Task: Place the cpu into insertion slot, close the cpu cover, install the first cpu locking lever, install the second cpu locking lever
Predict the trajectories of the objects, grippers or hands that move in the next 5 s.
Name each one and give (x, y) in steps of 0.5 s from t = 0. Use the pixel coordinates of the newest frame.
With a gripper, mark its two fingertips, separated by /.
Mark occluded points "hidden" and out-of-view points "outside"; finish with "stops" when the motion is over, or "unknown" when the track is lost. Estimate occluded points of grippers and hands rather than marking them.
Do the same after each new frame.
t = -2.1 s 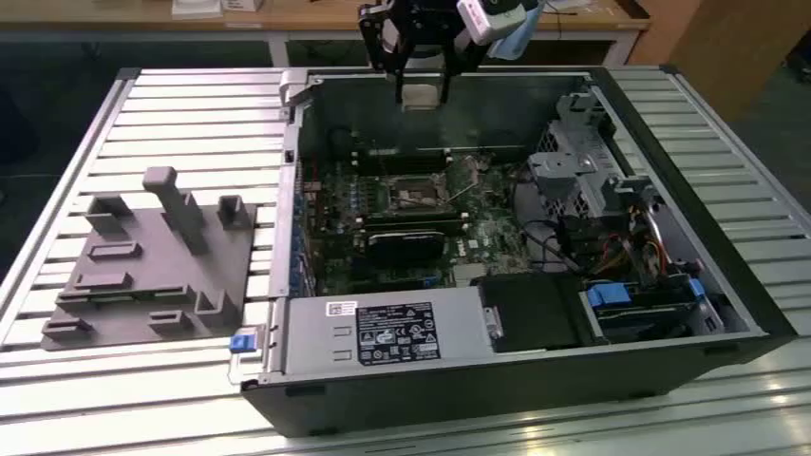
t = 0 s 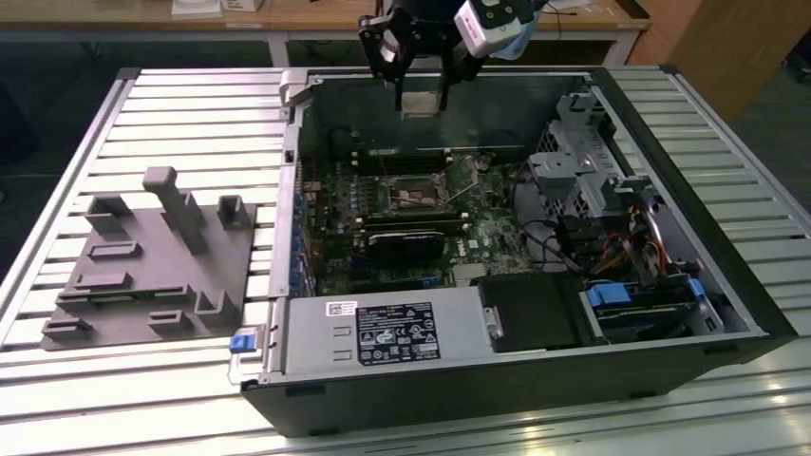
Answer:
silver cpu chip: (419, 104) (419, 111) (418, 118) (418, 122) (418, 126) (417, 129) (417, 132) stops
gripper: (437, 117)/(401, 117) (436, 123)/(401, 123) (436, 128)/(401, 128) (435, 133)/(400, 133) (434, 137)/(400, 137) (434, 139)/(400, 140) (434, 142)/(400, 142) (434, 143)/(401, 142) (435, 145)/(402, 142) stops

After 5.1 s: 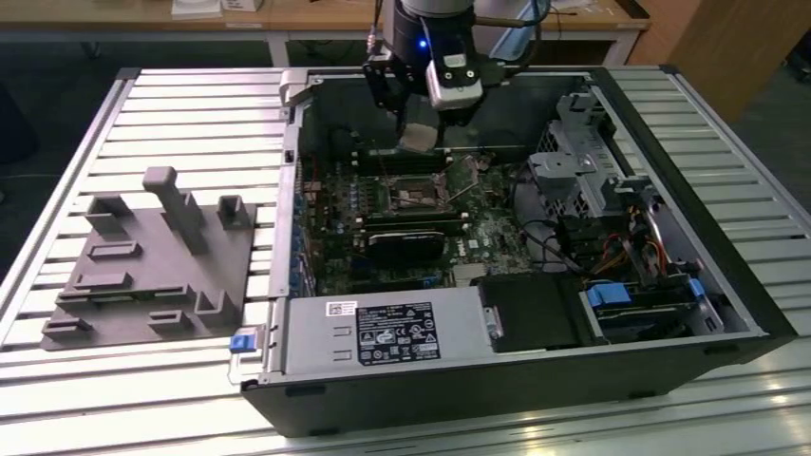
gripper: (437, 150)/(404, 143) (438, 153)/(406, 143) (438, 155)/(407, 144) (438, 157)/(409, 144) (438, 160)/(411, 145) (438, 162)/(413, 145) (438, 164)/(414, 146) (438, 167)/(416, 147) (437, 169)/(418, 148) stops

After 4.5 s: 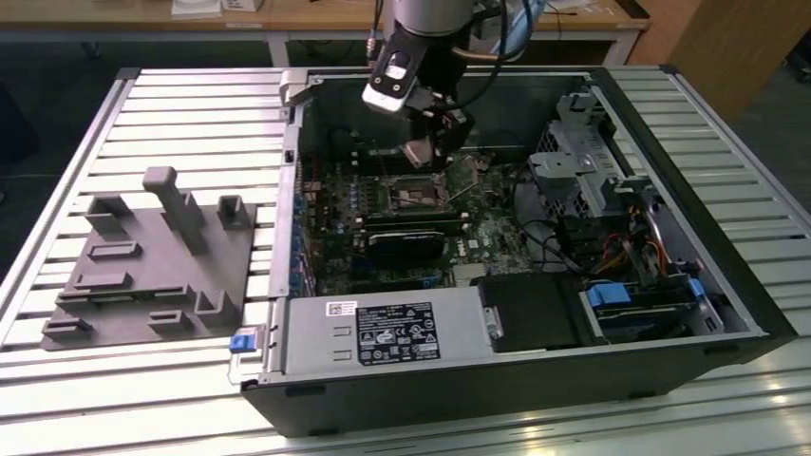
silver cpu chip: (422, 151) (422, 153) (422, 154) (422, 156) (422, 158) (423, 159) (423, 161) (424, 165) (426, 169) (425, 173) (425, 178)
gripper: (437, 171)/(420, 150) (436, 173)/(422, 151) (435, 175)/(424, 152) (434, 177)/(425, 154) (433, 180)/(427, 156) (432, 181)/(428, 157) (431, 184)/(428, 160) (433, 187)/(429, 163) (433, 191)/(430, 167) (433, 194)/(428, 171) (433, 198)/(427, 175)

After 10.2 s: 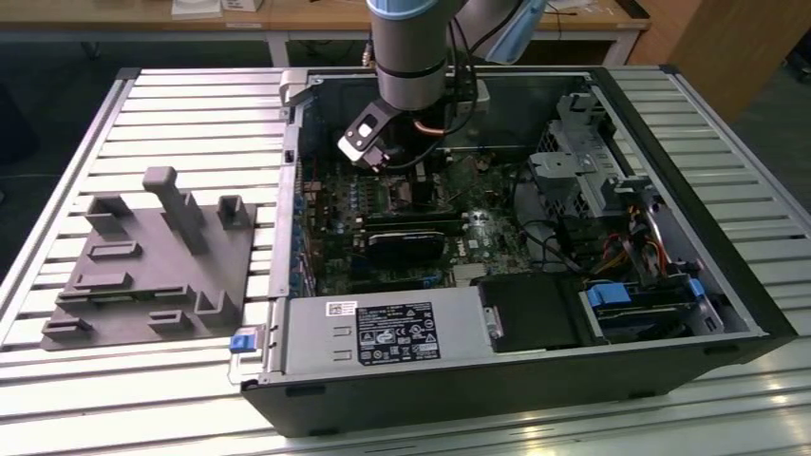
gripper: (420, 212)/(416, 189) (420, 212)/(416, 190) (420, 213)/(416, 187) (420, 213)/(416, 187) (421, 208)/(417, 182) (422, 203)/(417, 177) (422, 198)/(418, 172) (422, 198)/(418, 172) (422, 196)/(418, 176) (421, 191)/(419, 182) (420, 187)/(420, 186)

